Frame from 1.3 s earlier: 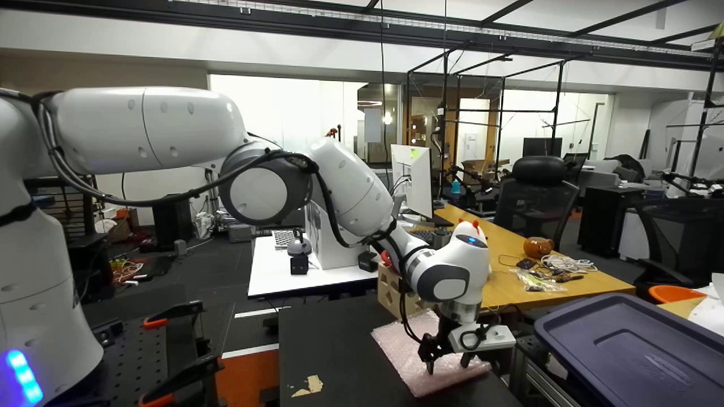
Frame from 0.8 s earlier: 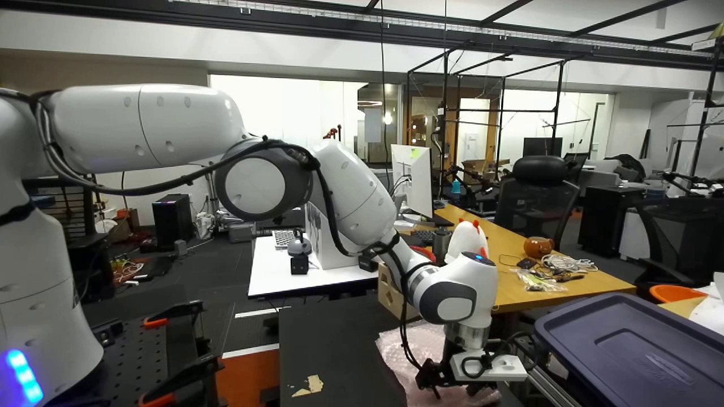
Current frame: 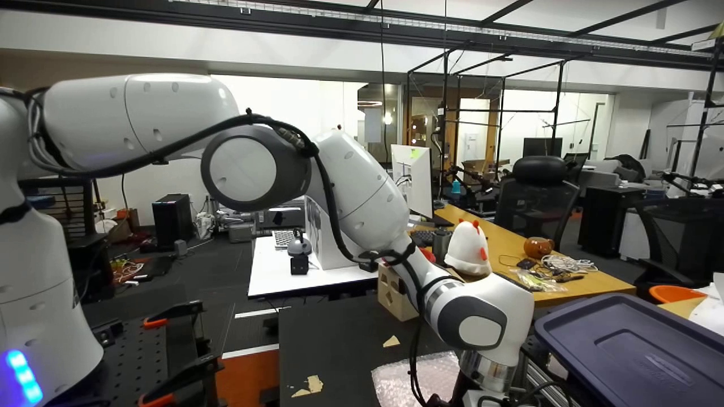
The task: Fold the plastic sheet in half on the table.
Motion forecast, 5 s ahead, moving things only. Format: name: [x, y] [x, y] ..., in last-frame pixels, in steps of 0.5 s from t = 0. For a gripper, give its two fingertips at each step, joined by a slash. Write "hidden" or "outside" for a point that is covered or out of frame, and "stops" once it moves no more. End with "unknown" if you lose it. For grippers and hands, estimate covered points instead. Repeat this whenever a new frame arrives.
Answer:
pink bubble wrap sheet: [428, 392] [415, 399] [405, 404] stops
gripper: outside outside outside outside outside outside outside/[412, 377] [425, 396]/[403, 335] [413, 331]/[395, 279] [401, 272]/[385, 239] [396, 241]/[385, 215]

